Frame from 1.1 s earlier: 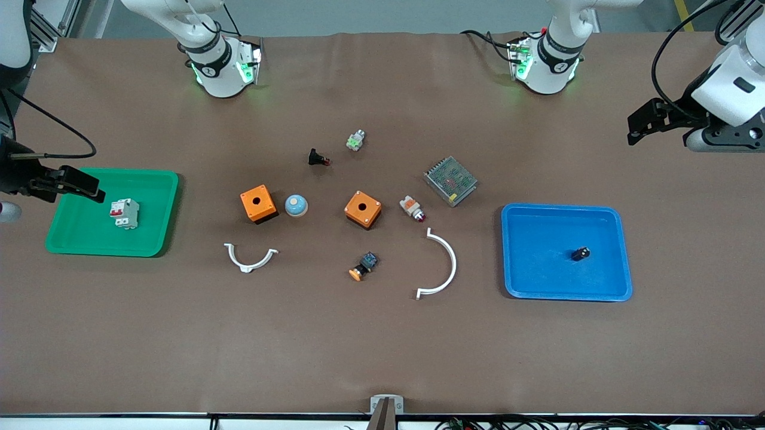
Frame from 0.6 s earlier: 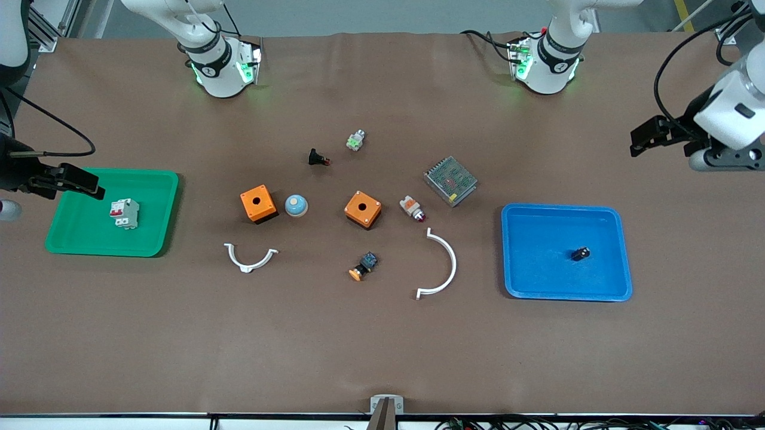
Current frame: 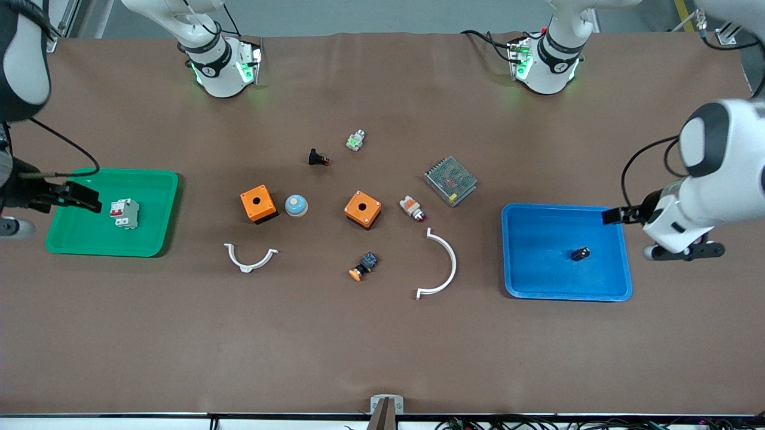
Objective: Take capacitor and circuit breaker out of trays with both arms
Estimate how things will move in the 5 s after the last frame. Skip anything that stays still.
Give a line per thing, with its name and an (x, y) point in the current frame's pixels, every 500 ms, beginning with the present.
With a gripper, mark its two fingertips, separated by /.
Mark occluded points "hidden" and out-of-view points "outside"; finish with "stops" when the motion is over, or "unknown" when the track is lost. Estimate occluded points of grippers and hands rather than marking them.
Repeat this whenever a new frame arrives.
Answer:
white circuit breaker with red switch: (124, 214) (124, 214) (124, 214) (124, 214) (124, 214) (120, 216) (114, 219) (131, 235) (195, 250) (270, 247) (302, 252)
small black capacitor: (581, 253) (581, 253) (581, 253) (581, 253) (569, 259) (518, 261) (458, 262) (427, 263) hidden hidden (430, 263)
robot's left gripper: (605, 221)/(644, 218) (579, 245)/(607, 242) (571, 253)/(594, 251) (573, 254)/(586, 253) (570, 262)/(582, 261) (507, 262)/(519, 260) (443, 265)/(454, 261) (424, 266)/(434, 261) (418, 267)/(436, 258) (418, 278)/(448, 263) (492, 273)/(527, 255)
robot's right gripper: (51, 209)/(98, 209) (67, 237)/(107, 234) (69, 233)/(105, 226) (85, 214)/(116, 210) (100, 209)/(129, 206) (108, 212)/(136, 208) (118, 212)/(130, 210) (97, 239)/(112, 235) (191, 245)/(207, 242) (267, 237)/(282, 236) (299, 247)/(313, 247)

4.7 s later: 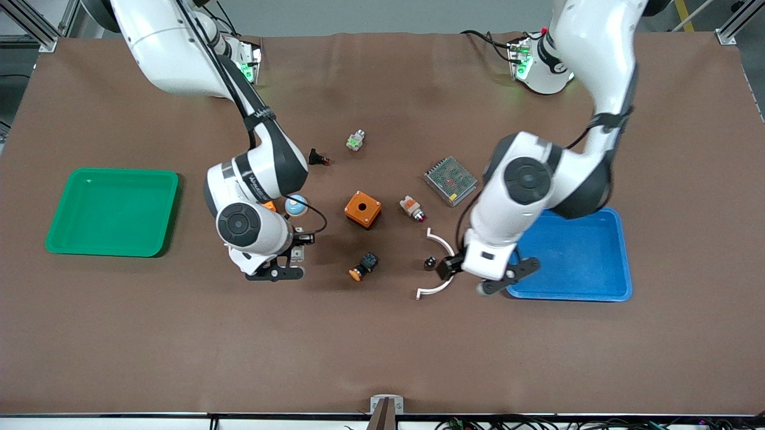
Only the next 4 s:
white circuit breaker with red switch: (295, 247) (308, 256) stops
robot's left gripper: (445, 278)/(477, 261) (526, 267)/(565, 251) (601, 236)/(650, 225) (651, 207)/(703, 199) (656, 188)/(706, 183) (633, 159)/(682, 156) (631, 157)/(680, 155) (637, 152)/(687, 150) (640, 154)/(692, 151)
robot's right gripper: (287, 242)/(302, 241) (302, 253)/(316, 253) (299, 258)/(322, 259) (247, 264)/(284, 268) (107, 239)/(152, 239) (49, 209)/(98, 206) (44, 186)/(93, 183) (34, 178)/(84, 176) (39, 164)/(89, 162)

